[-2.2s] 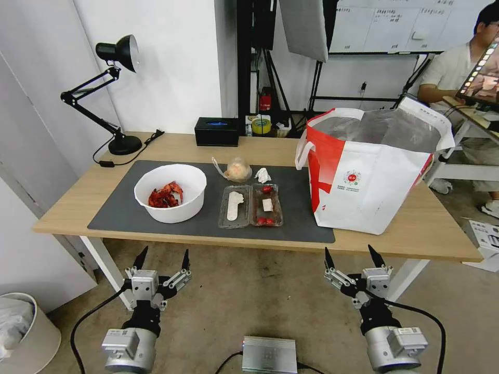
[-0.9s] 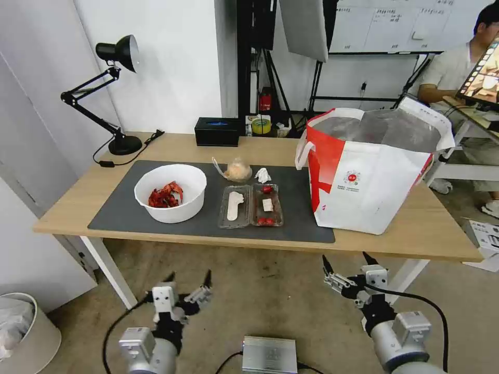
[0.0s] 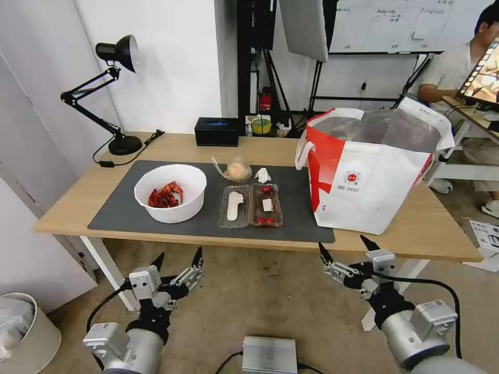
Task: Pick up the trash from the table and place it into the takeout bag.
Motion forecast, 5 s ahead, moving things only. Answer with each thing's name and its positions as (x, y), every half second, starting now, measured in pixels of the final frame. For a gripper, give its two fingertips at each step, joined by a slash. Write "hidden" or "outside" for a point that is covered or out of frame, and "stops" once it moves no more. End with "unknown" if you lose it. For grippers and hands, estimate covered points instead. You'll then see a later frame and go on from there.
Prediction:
robot's left gripper: (162, 256)/(201, 249) (167, 256)/(204, 249) (192, 255)/(218, 242) (209, 226)/(221, 203) (229, 230)/(244, 209) (234, 230)/(249, 209) (240, 233)/(256, 212) (246, 231)/(263, 210) (246, 229)/(262, 209) (242, 228)/(257, 206) (236, 225)/(251, 202)
robot's right gripper: (362, 238)/(320, 245) (359, 237)/(318, 244) (354, 235)/(313, 243) (346, 232)/(308, 238) (349, 232)/(312, 239) (351, 230)/(313, 237) (351, 229)/(313, 236) (352, 230)/(314, 236) (351, 232)/(314, 238) (349, 233)/(313, 239) (348, 235)/(311, 241)

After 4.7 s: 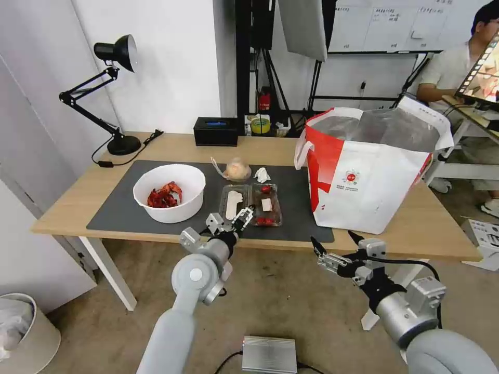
clear plastic clamshell container: (250, 205) (251, 204) (252, 203) (253, 203) (255, 203) (258, 203) (261, 203) (264, 203) stops
robot's left gripper: (239, 227)/(254, 205) (236, 223)/(250, 200) (235, 219)/(249, 196) (232, 214)/(245, 191) (232, 210)/(245, 187) (236, 208)/(250, 185) (248, 206)/(263, 183) (251, 209)/(266, 186) (245, 188)/(266, 178) (259, 186)/(269, 189) (262, 195)/(262, 195)
robot's right gripper: (349, 234)/(312, 240) (348, 236)/(311, 242) (347, 237)/(310, 243) (346, 239)/(309, 245) (346, 239)/(309, 245) (347, 238)/(309, 244) (351, 237)/(313, 243) (351, 236)/(313, 242) (349, 236)/(312, 241) (359, 235)/(321, 238) (357, 231)/(321, 233)

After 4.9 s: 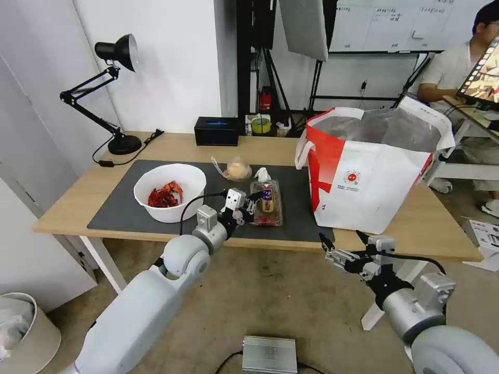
robot's left gripper: (262, 193)/(262, 193) (262, 204)/(262, 204) (250, 204)/(250, 204) (260, 200)/(260, 200) (269, 201)/(269, 202) (271, 203)/(271, 203) (270, 208)/(270, 208) (273, 206)/(273, 206) stops
robot's right gripper: (357, 233)/(321, 235) (353, 211)/(322, 209) (343, 208)/(316, 200) (333, 211)/(312, 197) (324, 199)/(308, 180) (315, 199)/(300, 180) (307, 199)/(291, 180) (301, 197)/(285, 178) (296, 195)/(278, 177) (293, 195)/(274, 178) (287, 198)/(268, 181)

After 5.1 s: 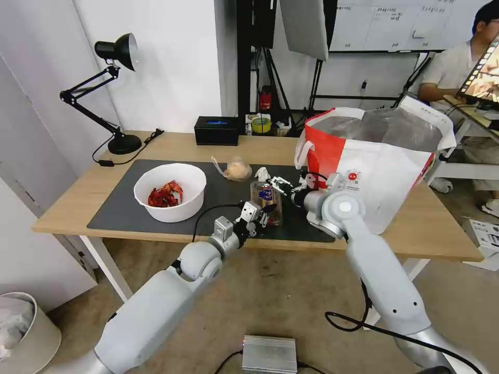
clear plastic clamshell container: (266, 203) (266, 203) (266, 203) (263, 203) (261, 203) (259, 201) (257, 196) (256, 190) (261, 179) (290, 146) (320, 112)
robot's left gripper: (276, 205)/(276, 205) (276, 205)/(276, 205) (274, 206)/(274, 206) (274, 205)/(274, 206) (275, 205)/(276, 205) (276, 205)/(276, 206) (272, 203)/(272, 203) (237, 204)/(237, 204) (201, 221)/(213, 226) (170, 226)/(204, 238) (167, 225)/(203, 238)
robot's right gripper: (286, 198)/(267, 181) (281, 199)/(262, 181) (275, 200)/(256, 183) (271, 199)/(252, 182) (269, 200)/(254, 187) (265, 200)/(261, 196) (264, 198)/(264, 198) (262, 193)/(262, 193) (260, 167)/(260, 167) (272, 100)/(272, 100) (320, 71)/(320, 71)

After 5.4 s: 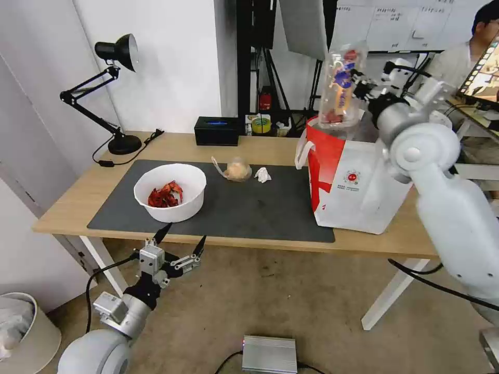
clear plastic clamshell container: (343, 86) (356, 103) (369, 120) (365, 132) hidden hidden hidden hidden hidden hidden hidden
robot's right gripper: (357, 73)/(356, 73) (376, 89)/(376, 89) (381, 110)/(381, 110) (377, 120)/(377, 120) (379, 130)/(370, 125) (390, 118)/(367, 104) (363, 117)/(334, 115) (342, 168)/(313, 182) (340, 197)/(309, 206) (344, 206)/(313, 213) (344, 214)/(313, 220)

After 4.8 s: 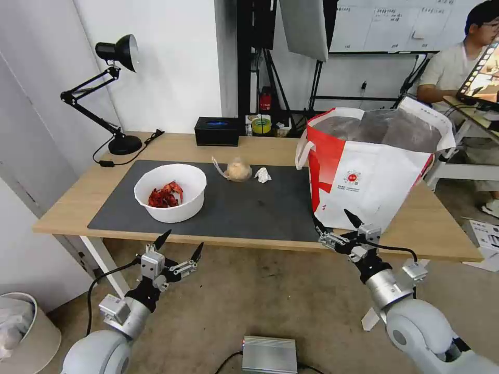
robot's left gripper: (169, 232)/(203, 244) (169, 231)/(203, 243) (170, 231)/(203, 244) (172, 233)/(205, 246) (173, 236)/(206, 248) (173, 238)/(206, 250) (174, 238)/(207, 250) (174, 238)/(207, 250) (177, 237)/(209, 250) stops
robot's right gripper: (344, 211)/(313, 218) (337, 213)/(306, 219) (326, 214)/(297, 219) (295, 193)/(266, 198) (284, 169)/(255, 171) (283, 167)/(256, 169) (279, 168)/(253, 171) (274, 170)/(249, 174) (274, 172)/(250, 176) (275, 172)/(251, 178) (279, 172)/(255, 177)

